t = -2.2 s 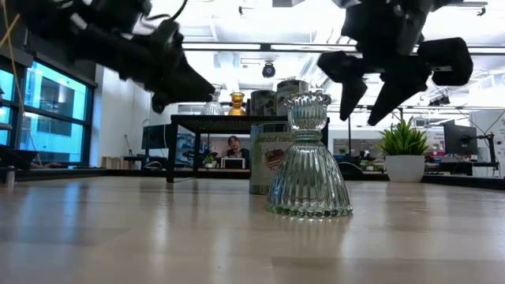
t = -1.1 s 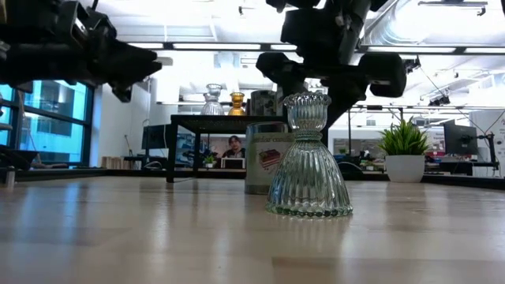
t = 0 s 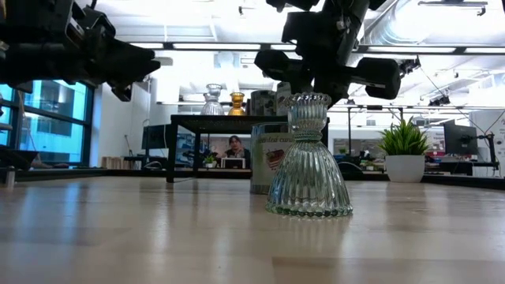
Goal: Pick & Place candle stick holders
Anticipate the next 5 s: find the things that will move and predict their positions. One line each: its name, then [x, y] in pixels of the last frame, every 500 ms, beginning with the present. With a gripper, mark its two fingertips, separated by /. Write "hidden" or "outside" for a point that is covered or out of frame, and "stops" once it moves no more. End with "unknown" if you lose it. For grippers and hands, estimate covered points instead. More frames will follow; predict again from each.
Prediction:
scented candle jar with label: [271, 159] [271, 159] [273, 159] [274, 148] [263, 110] [250, 77] [248, 87] [248, 85] [248, 74] [245, 80] [250, 87]
robot's left gripper: [159, 66]/[154, 57] [159, 75]/[155, 67] [159, 76]/[155, 68] [159, 78]/[154, 70] [158, 81]/[154, 74] [158, 81]/[154, 74] [158, 82]/[154, 75] stops
robot's right gripper: [311, 146]/[307, 145] [311, 147]/[310, 147] [311, 146]/[310, 146] [302, 126]/[302, 126] [284, 85]/[284, 85] [269, 54]/[269, 54] [262, 75]/[262, 75] [266, 83]/[266, 83] [263, 51]/[263, 51] [260, 67]/[260, 67] [264, 72]/[264, 72]

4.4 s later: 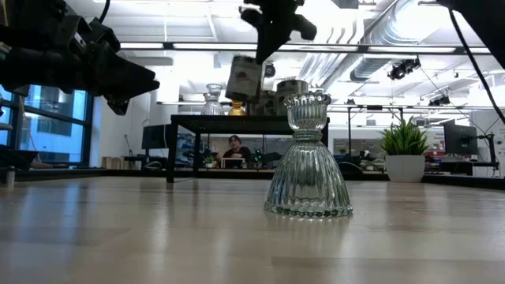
scented candle jar with label: [244, 79] [249, 86] [255, 92] [255, 97] [256, 99] [259, 98] stops
robot's right gripper: [259, 62]/[259, 62] [263, 72]/[263, 72] [265, 74]/[265, 74] [264, 79]/[264, 79] [268, 85]/[268, 85] [270, 83]/[270, 83] [269, 80]/[269, 80] [273, 82]/[273, 82] [267, 79]/[261, 77] [272, 70]/[266, 68] [289, 51]/[284, 54]

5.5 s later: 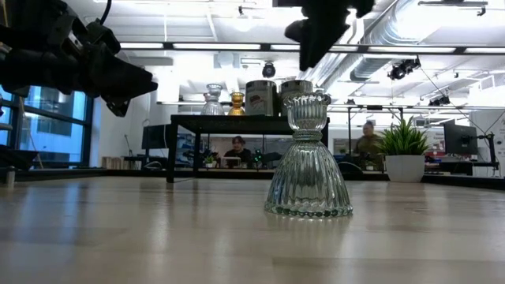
pale green ribbed glass candlestick holder: [309, 156] [309, 156] [309, 156] [309, 156] [309, 156] [309, 156] [309, 156] [309, 156] [306, 156] [303, 155] [288, 147]
robot's right gripper: [311, 67]/[304, 70] [355, 88]/[345, 92] [376, 126]/[362, 128] [413, 121]/[377, 127] [395, 129]/[360, 133] [354, 145]/[321, 148] [309, 134]/[286, 139] [305, 146]/[285, 149] [296, 142]/[283, 145] [291, 138]/[282, 140] [281, 134]/[275, 137]

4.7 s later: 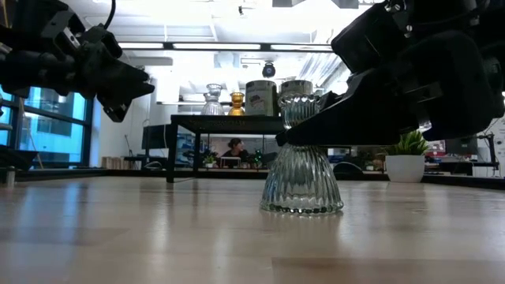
pale green ribbed glass candlestick holder: [301, 155] [279, 142] [245, 142] [234, 135] [235, 137] [234, 136] [228, 136] [222, 136] [221, 136] [223, 136] [212, 145]
robot's left gripper: [152, 90]/[146, 80] [160, 85]/[154, 77] [180, 84]/[169, 82] [202, 85]/[188, 90] [225, 95]/[210, 103] [225, 103]/[209, 110] [221, 105]/[204, 112] [207, 116]/[189, 122] [206, 119]/[188, 125] [200, 120]/[196, 122] [199, 121]/[195, 122]
robot's right gripper: [289, 136]/[281, 139] [267, 125]/[263, 129] [230, 128]/[228, 131] [220, 120]/[219, 126] [221, 123]/[219, 128] [220, 122]/[218, 127] [214, 110]/[211, 116] [204, 119]/[202, 123] [203, 112]/[199, 118] [206, 112]/[201, 118] [207, 115]/[201, 122]

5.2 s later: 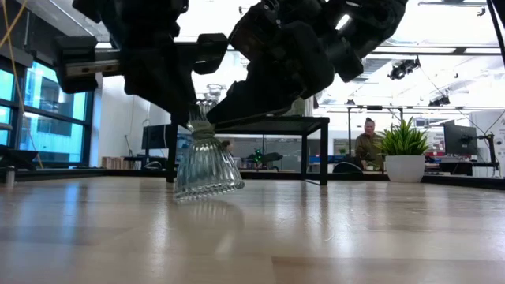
pale green ribbed glass candlestick holder: [205, 151] [204, 142] [204, 134] [225, 87] [233, 72] [232, 80] [234, 85] [233, 94] stops
robot's left gripper: [192, 124]/[190, 125] [198, 125]/[196, 125] [200, 102]/[198, 103] [220, 62]/[219, 62] [231, 46]/[231, 46] [227, 61]/[228, 61] [233, 67]/[234, 67] [234, 77]/[234, 77] stops
robot's right gripper: [209, 113]/[201, 122] [250, 145]/[240, 153] [294, 149]/[287, 151] [327, 146]/[319, 148] [338, 152]/[327, 152] [338, 151]/[325, 149] [340, 155]/[325, 150] stops

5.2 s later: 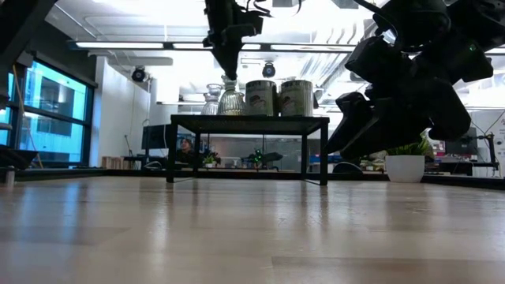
robot's left gripper: [232, 78]/[232, 78] [233, 85]/[233, 85] [232, 85]/[234, 86] [231, 86]/[235, 87] [238, 70]/[244, 70] [244, 34]/[250, 32] [236, 17]/[241, 12] [210, 43]/[213, 34] [171, 64]/[171, 55] [154, 84]/[153, 75] [146, 91]/[143, 82]
robot's right gripper: [342, 157]/[326, 152] [342, 155]/[326, 150] [342, 155]/[325, 150] [343, 155]/[326, 151] [345, 157]/[328, 153] [353, 145]/[336, 142] [374, 101]/[363, 104] [391, 88]/[377, 97] [394, 95]/[380, 103] stops

